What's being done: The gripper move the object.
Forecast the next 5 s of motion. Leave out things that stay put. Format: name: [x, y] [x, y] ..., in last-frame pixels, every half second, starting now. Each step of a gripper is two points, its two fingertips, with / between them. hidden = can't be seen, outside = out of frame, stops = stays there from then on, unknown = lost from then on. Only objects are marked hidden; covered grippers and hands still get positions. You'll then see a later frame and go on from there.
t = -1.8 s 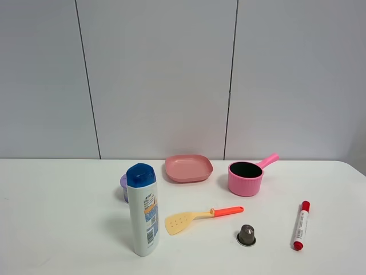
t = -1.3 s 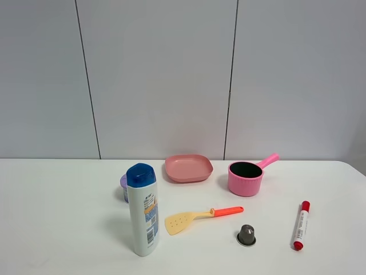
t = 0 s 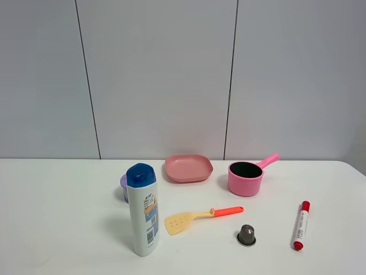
black robot gripper: outside outside outside outside [126, 147]/[157, 155] [133, 158]/[159, 172] [127, 159]/[152, 173] [127, 169]/[152, 183] [128, 178]/[152, 193] [127, 185]/[151, 200] [128, 186]/[149, 199]

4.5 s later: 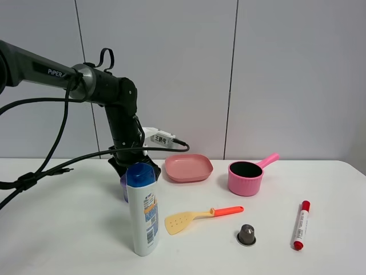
round container with purple lid: [134, 188] [134, 188] [129, 174] [134, 65] [209, 61] [239, 101] [268, 141] [277, 169] [272, 189] [267, 208] [268, 214]
black robot gripper: [127, 186]/[151, 201] [128, 186]/[149, 199] [123, 171]/[144, 184] [126, 64]/[154, 77] [201, 64]/[233, 78] [231, 104]/[262, 117] [262, 144]/[291, 155] [272, 172]/[300, 183] [267, 191]/[294, 204] [262, 210]/[289, 225] [260, 209]/[290, 226]

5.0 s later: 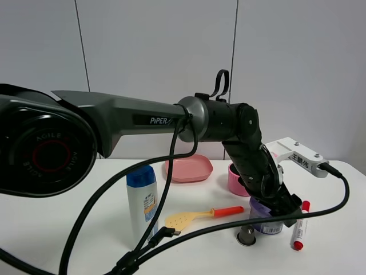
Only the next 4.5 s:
black robot gripper: [260, 209]/[290, 226] [245, 126]/[277, 148] [113, 50]/[143, 73] outside outside outside outside outside outside outside

